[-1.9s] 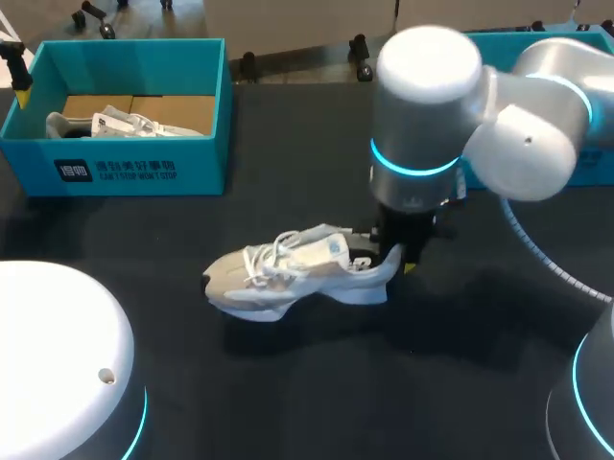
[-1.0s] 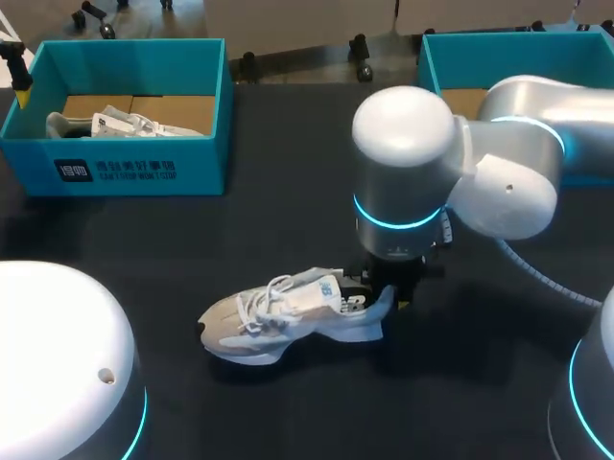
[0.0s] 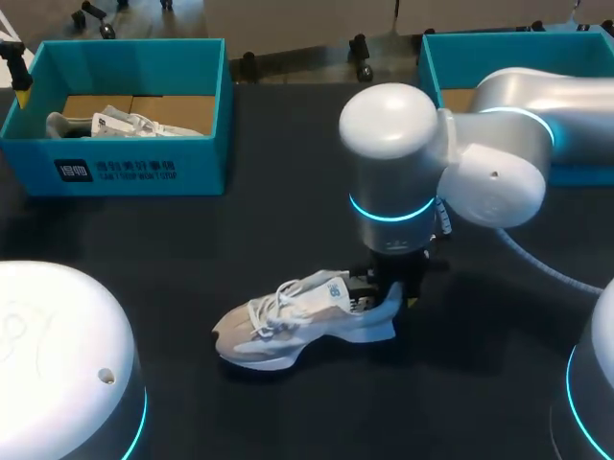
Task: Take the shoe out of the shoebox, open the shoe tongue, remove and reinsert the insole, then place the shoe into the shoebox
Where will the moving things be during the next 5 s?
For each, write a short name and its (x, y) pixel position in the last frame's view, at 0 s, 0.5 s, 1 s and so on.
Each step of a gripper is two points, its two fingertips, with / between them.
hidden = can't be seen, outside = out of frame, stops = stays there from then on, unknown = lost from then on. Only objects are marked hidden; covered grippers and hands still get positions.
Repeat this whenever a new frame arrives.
robot's right gripper: (396, 303)/(405, 303) (392, 306)/(401, 306) (391, 311)/(401, 310) (387, 310)/(406, 309) (367, 301)/(413, 300) (366, 277)/(420, 277) (382, 271)/(427, 256) (392, 266)/(427, 253) (441, 288)/(452, 258) (448, 296)/(455, 262) (451, 304)/(454, 263)

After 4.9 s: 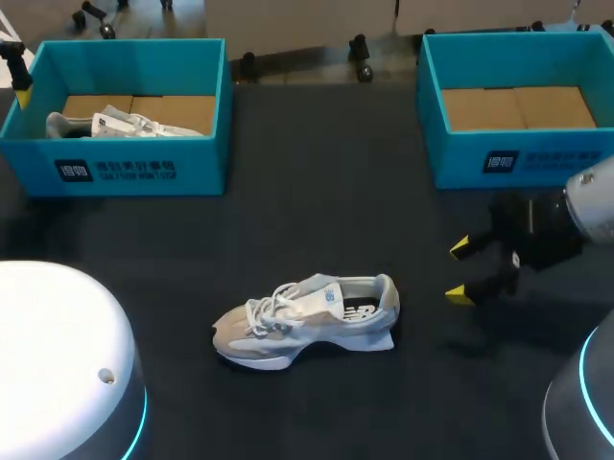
robot's right gripper: (450, 297)/(455, 259) (453, 320)/(453, 274) (456, 323)/(457, 277) (451, 330)/(451, 287) (423, 331)/(423, 288) (409, 335)/(408, 292) (392, 336)/(391, 292) (384, 338)/(382, 293) (377, 337)/(375, 292) (373, 339)/(369, 294) (367, 342)/(362, 296)

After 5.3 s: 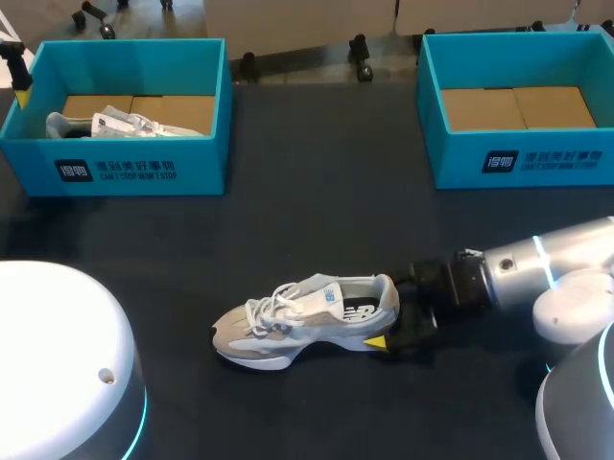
robot's left gripper: (21, 104)/outside (21, 104)/outside (21, 104)/outside (21, 104)/outside (28, 120)/outside (37, 138)/outside (30, 144)/outside (23, 169)/(1, 208) (17, 175)/(12, 218) (36, 222)/(62, 257) (79, 257)/(130, 274)

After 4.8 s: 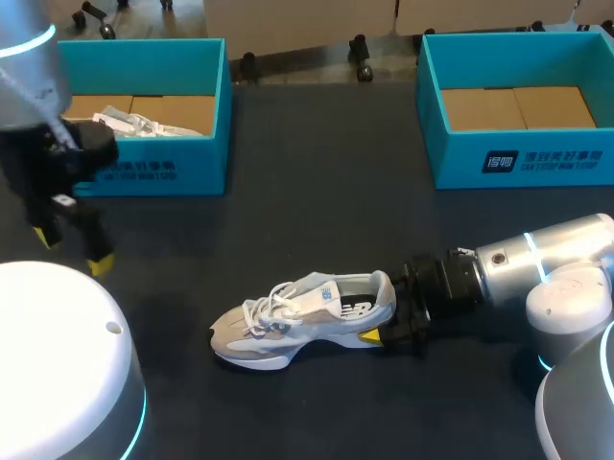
robot's left gripper: (62, 247)/(106, 271) (94, 256)/(146, 276) (133, 275)/(194, 280) (188, 295)/(252, 291) (207, 289)/(271, 282) (253, 288)/(312, 279) (289, 286)/(345, 279) (297, 289)/(349, 287) (289, 297)/(340, 301) (293, 299)/(325, 304) (298, 296)/(321, 301)

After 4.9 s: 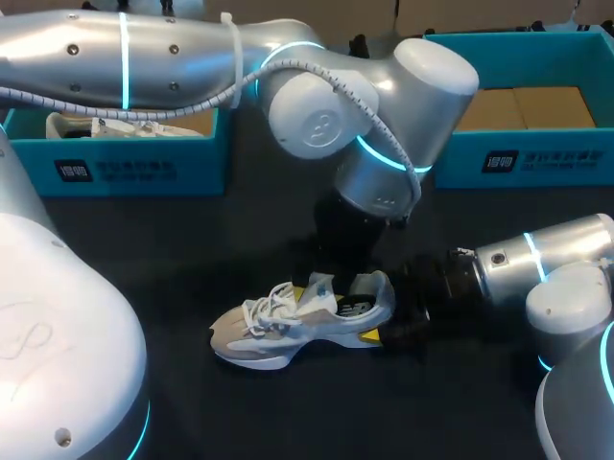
robot's left gripper: (298, 297)/(323, 302) (301, 295)/(313, 297) (293, 288)/(295, 289) (249, 296)/(252, 296) (222, 307)/(225, 307) (201, 303)/(230, 297) (203, 279)/(243, 272) (236, 267)/(258, 272) (268, 260)/(268, 261) (271, 257)/(272, 257) (316, 258)/(317, 259)

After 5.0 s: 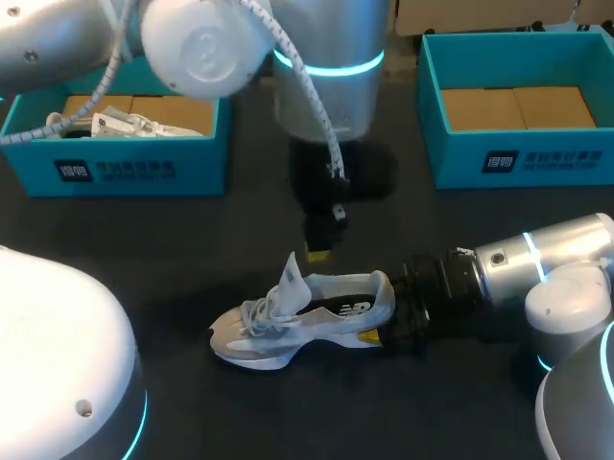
robot's left gripper: (316, 258)/(317, 259) (324, 265)/(324, 266) (331, 274)/(331, 274) (337, 285)/(337, 286) (333, 293)/(333, 293) (345, 296)/(345, 296) (338, 305)/(338, 305) (328, 317)/(328, 318) (322, 324)/(322, 324) (326, 328)/(326, 329) (329, 319)/(330, 332)

